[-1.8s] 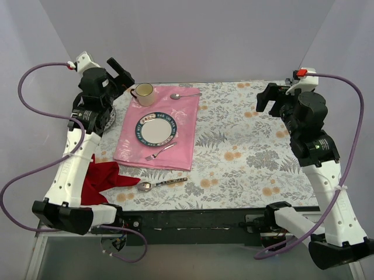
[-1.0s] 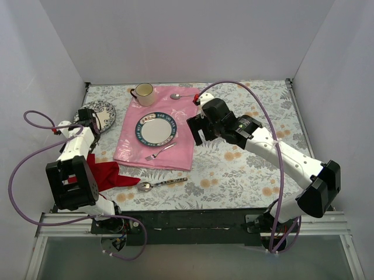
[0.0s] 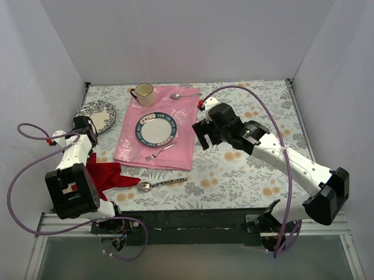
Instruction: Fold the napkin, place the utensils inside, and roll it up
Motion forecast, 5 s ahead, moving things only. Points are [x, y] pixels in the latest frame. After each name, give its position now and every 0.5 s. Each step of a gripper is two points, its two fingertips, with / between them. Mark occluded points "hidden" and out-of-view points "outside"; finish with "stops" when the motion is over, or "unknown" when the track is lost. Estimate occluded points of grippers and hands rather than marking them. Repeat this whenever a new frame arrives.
red cloth napkin: [96, 180] [145, 174] [194, 168] [234, 163] [233, 163] [233, 163] [232, 162] [232, 159] [231, 157] [227, 156] [224, 155]
robot's left gripper: [80, 162]/[80, 161] [97, 29]/[98, 28] [247, 80]/[248, 80] [251, 168]/[253, 169] [230, 147]/[241, 154] [188, 135]/[206, 135] [188, 136]/[204, 138] [194, 142]/[200, 143] [197, 131]/[198, 131] [200, 130]/[202, 130] [196, 130]/[198, 130]
robot's right gripper: [201, 140]/[219, 129] [214, 128]/[235, 120] [267, 103]/[296, 106] [260, 115]/[283, 117] [245, 135]/[262, 136] [229, 145]/[241, 143] [234, 144]/[242, 142] [236, 145]/[239, 144] [249, 132]/[249, 132] [222, 124]/[231, 123] [215, 138]/[224, 133]

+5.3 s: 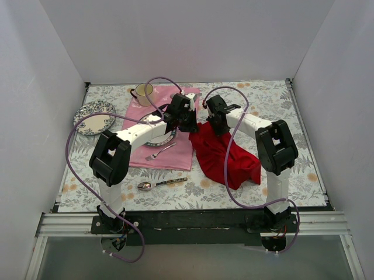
red cloth napkin: [224, 155] [224, 149] [229, 108] [238, 129] [245, 166] [250, 167] [253, 165] [261, 154] [263, 149] stops
robot's left gripper: [197, 130]/[198, 130] [197, 122]/[198, 122] [193, 78]/[195, 79] [187, 87]/[188, 90] [188, 124]/[203, 126] [220, 128]/[229, 132] [217, 145]/[223, 147] [222, 126]/[234, 130] [224, 124]/[229, 126] [204, 119]/[211, 121] [207, 126]/[216, 128]
robot's right gripper: [220, 134]/[221, 134] [233, 120]/[233, 120] [274, 85]/[274, 85] [312, 93]/[312, 93] [280, 126]/[281, 126] [265, 126]/[275, 127] [257, 138]/[264, 140] [264, 125]/[271, 128] [267, 122]/[274, 124] [269, 122]/[277, 125] [230, 152]/[242, 152]

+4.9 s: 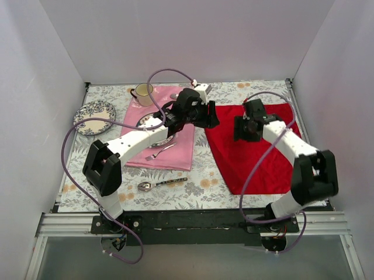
red cloth napkin: [261, 148] [261, 148] [261, 148] [256, 151] [253, 152] [251, 152] [251, 152] [250, 152] [253, 149] [263, 142] [267, 139]
robot's left gripper: [210, 120]/[219, 122] [200, 130]/[214, 132] [200, 128]/[213, 130] [200, 128]/[213, 130] [198, 127]/[212, 129] [192, 125]/[208, 127] [187, 123]/[202, 124] [182, 122]/[198, 123] [181, 121]/[197, 122] [185, 130]/[201, 131] [189, 126]/[205, 128]
robot's right gripper: [235, 140]/[248, 141] [231, 180]/[244, 182] [232, 183]/[239, 186] [217, 188]/[219, 188] [208, 189]/[216, 184] [206, 194]/[211, 190] [202, 195]/[207, 190] [205, 191]/[205, 191] [223, 165]/[223, 165] [268, 125]/[268, 125] [277, 117]/[277, 117]

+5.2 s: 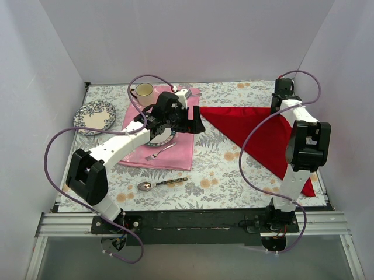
robot's left gripper: [189, 128]/[205, 129] [189, 126]/[205, 127] [189, 125]/[205, 126] [189, 125]/[205, 126] [189, 126]/[205, 127] [189, 126]/[205, 127] [190, 125]/[205, 126] [191, 126]/[206, 126] [196, 121]/[209, 121] [219, 113]/[224, 112] [221, 108]/[226, 108]
robot's right gripper: [280, 114]/[280, 114] [284, 108]/[284, 108] [285, 108]/[285, 108] [284, 108]/[284, 108] [287, 109]/[287, 109] [287, 109]/[287, 109] [287, 109]/[287, 109] [288, 110]/[288, 110] [278, 109]/[289, 111] [269, 120]/[278, 123] [276, 117]/[281, 120]

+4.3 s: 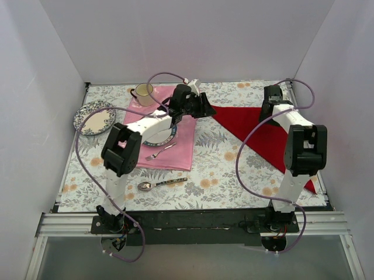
robot's left gripper: [211, 114]/[216, 113] [220, 111]/[225, 110] [223, 106]/[228, 106] [224, 108]/[229, 107] [225, 109]/[231, 108] [225, 109]/[232, 109] [226, 108]/[232, 108] [226, 112]/[228, 112] [223, 113]/[224, 113] stops
robot's right gripper: [266, 122]/[277, 125] [269, 119]/[277, 122] [286, 118]/[290, 120] [291, 110]/[294, 112] [289, 111]/[292, 113] [287, 108]/[290, 109] [286, 106]/[291, 108] [264, 111]/[271, 114] [273, 151]/[276, 153] [297, 165]/[299, 167] [304, 184]/[305, 186]

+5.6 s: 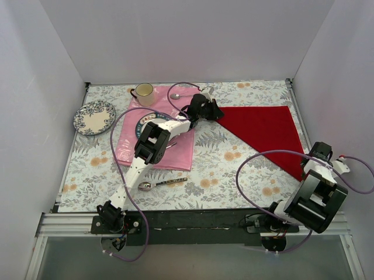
large spoon with patterned handle: [161, 184] [161, 184] [161, 184] [161, 184] [161, 184] [161, 184] [161, 184] [161, 184] [163, 179] [180, 166] [244, 128]
robot's left gripper: [224, 115]/[225, 115] [224, 112]/[226, 112] [214, 104]/[215, 104] [209, 107]/[210, 108] [211, 102]/[215, 102] [162, 89]/[181, 81] [128, 116]/[146, 103] [127, 117]/[146, 105] [127, 117]/[146, 105] [121, 116]/[141, 104] [138, 119]/[160, 112]
robot's right gripper: [312, 188]/[313, 189] [301, 160]/[302, 161] [279, 143]/[281, 144] [271, 144]/[274, 145] [272, 134]/[276, 136] [211, 142]/[221, 136] [173, 176]/[174, 165] [166, 184]/[166, 175] [167, 182]/[167, 181] [178, 159]/[179, 158] [256, 136]/[257, 136]

